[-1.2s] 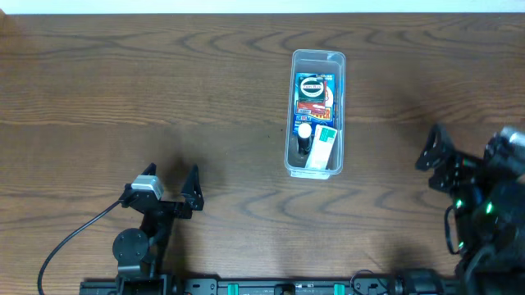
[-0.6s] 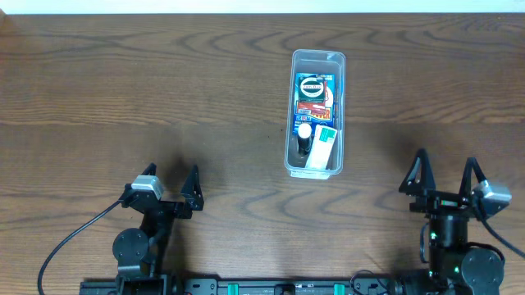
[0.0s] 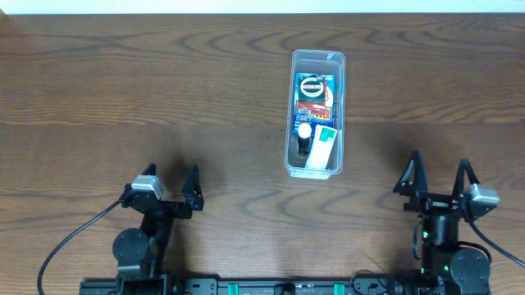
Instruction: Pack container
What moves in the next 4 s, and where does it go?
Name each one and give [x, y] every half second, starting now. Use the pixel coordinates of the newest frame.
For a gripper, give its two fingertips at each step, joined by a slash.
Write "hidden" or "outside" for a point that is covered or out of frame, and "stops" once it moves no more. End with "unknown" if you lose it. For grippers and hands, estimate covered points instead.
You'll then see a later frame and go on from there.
robot's right gripper: [417, 151]/[463, 159] [403, 153]/[450, 158] [399, 154]/[446, 159] [392, 161]/[437, 166] stops

